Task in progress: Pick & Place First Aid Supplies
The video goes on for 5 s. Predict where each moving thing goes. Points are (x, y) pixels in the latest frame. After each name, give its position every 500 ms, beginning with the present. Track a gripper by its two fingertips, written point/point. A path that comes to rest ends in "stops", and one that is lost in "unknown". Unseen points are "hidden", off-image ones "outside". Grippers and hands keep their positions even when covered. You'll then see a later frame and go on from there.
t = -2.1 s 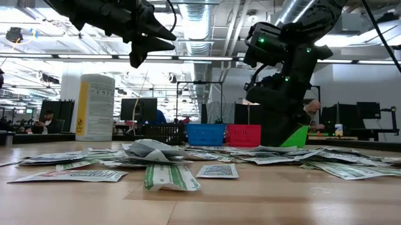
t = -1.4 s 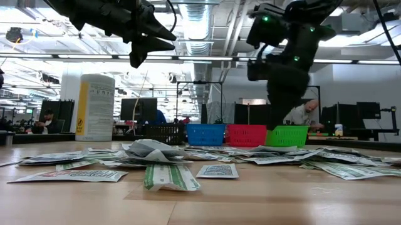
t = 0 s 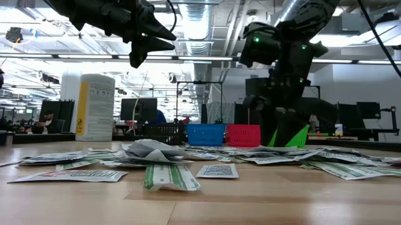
green and white gauze packet: (238, 149) (238, 149) (238, 149) (238, 149) (238, 149) (238, 149) (238, 147) (237, 143) (240, 128) (224, 79) (208, 37)
robot's left gripper: (174, 48)/(174, 40) (173, 47)/(174, 39) (174, 46)/(174, 38) (174, 46)/(174, 38) (174, 46)/(174, 38) (174, 46)/(174, 38) (174, 46)/(174, 38) (174, 47)/(174, 39) (174, 47)/(174, 39) (176, 44)/(176, 36) (183, 23)/(183, 16)
robot's right gripper: (275, 159)/(264, 155) (274, 166)/(268, 162) (272, 164)/(272, 164) (257, 160)/(257, 159) (241, 146)/(241, 146) (251, 150)/(245, 147) (261, 172)/(254, 168) (259, 169)/(257, 168) (256, 146)/(256, 146) (233, 95)/(233, 95) (205, 33)/(205, 34)

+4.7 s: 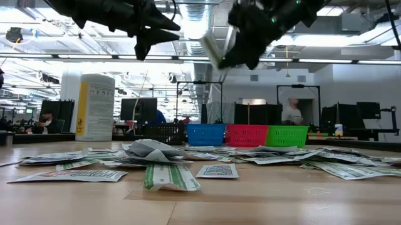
green and white gauze packet: (212, 51) (206, 27) (203, 12) (203, 10) (201, 11) (197, 18) (193, 26) (191, 30) hidden hidden hidden
robot's left gripper: (179, 37)/(179, 29) (184, 14)/(184, 8) (184, 12)/(184, 5) (192, 15)/(192, 3) (202, 14)/(203, 3) (205, 12)/(205, 8) (202, 13)/(202, 13) (178, 58)/(178, 58) (169, 99)/(170, 99) (170, 101)/(172, 99) (167, 94)/(167, 93)
robot's right gripper: (216, 66)/(217, 67) (203, 27)/(203, 27) (202, 26)/(202, 27) (201, 23)/(201, 23) (201, 23)/(201, 23) (201, 23)/(201, 23) (204, 34)/(206, 38) (212, 51)/(217, 60) (212, 47)/(216, 56) (212, 48)/(216, 56) (213, 50)/(217, 57)

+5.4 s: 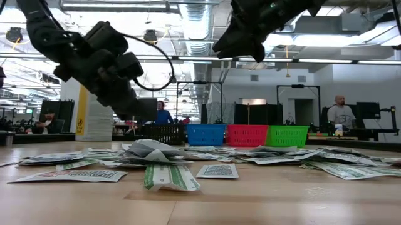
small white sachet: hidden hidden hidden hidden hidden hidden hidden hidden (155, 139) (153, 112) (156, 70)
robot's left gripper: (147, 115)/(146, 115) (150, 121)/(149, 120) (156, 143)/(154, 142) (153, 153)/(153, 153) (150, 145)/(150, 145) (154, 130)/(153, 129) (145, 155)/(142, 157) (143, 157)/(142, 157) (140, 144)/(140, 144) (147, 111)/(147, 111) (156, 46)/(156, 45)
robot's right gripper: (214, 52)/(217, 58) (215, 55)/(219, 60) (219, 60)/(222, 65) (219, 60)/(222, 65) (219, 60)/(222, 65) (219, 60)/(222, 65) (219, 60)/(222, 65) (219, 60)/(222, 65) (219, 59)/(222, 64) (216, 56)/(219, 61) (216, 56)/(219, 61)

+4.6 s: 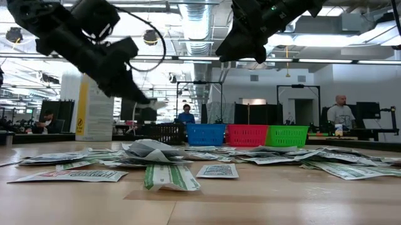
small white sachet: (152, 105) (157, 61) (161, 25) (165, 49) (170, 83) (169, 93) hidden hidden hidden hidden hidden
robot's left gripper: (149, 101)/(149, 101) (156, 44)/(156, 44) (157, 23)/(157, 23) (162, 40)/(162, 40) (166, 94)/(166, 94) (165, 98)/(165, 98) (165, 97)/(167, 95) (167, 97)/(169, 94) (172, 83)/(169, 80) (175, 85)/(172, 82) (177, 89)/(173, 85)

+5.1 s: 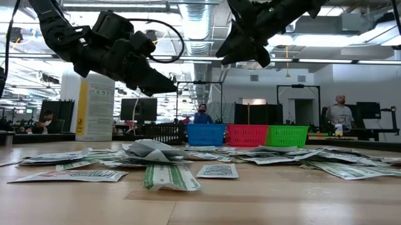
square white wipe packet: (177, 148) (177, 148) (177, 148) (175, 147) (170, 145) (170, 140) (174, 124) (178, 77) (169, 38) (168, 26) (175, 56)
robot's left gripper: (177, 89)/(173, 85) (172, 123)/(168, 122) (167, 158)/(163, 160) (165, 158)/(163, 159) (165, 147)/(165, 147) (168, 141)/(168, 141) (176, 116)/(176, 116) (177, 70)/(177, 70) (158, 15)/(157, 14) (164, 20)/(163, 19) (172, 46)/(172, 45)

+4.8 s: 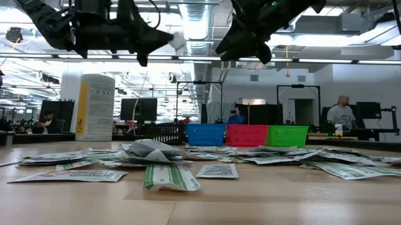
square white wipe packet: (177, 41) (171, 78) (167, 104) (167, 112) hidden hidden hidden hidden hidden hidden hidden
robot's left gripper: (173, 39)/(173, 38) (171, 66)/(172, 66) (165, 101)/(165, 101) (169, 101)/(171, 99) (168, 101)/(172, 100) (160, 118)/(164, 116) (158, 121)/(162, 120) (171, 95)/(173, 95) (179, 76)/(179, 75) (165, 81)/(163, 79) (146, 82)/(142, 80)
robot's right gripper: (216, 54)/(221, 60) (218, 57)/(222, 63) (219, 61)/(223, 66) (218, 60)/(223, 66) (218, 60)/(223, 66) (218, 60)/(223, 65) (218, 59)/(223, 65) (218, 59)/(223, 65) (217, 56)/(222, 62) (218, 51)/(222, 58) (214, 65)/(218, 71)

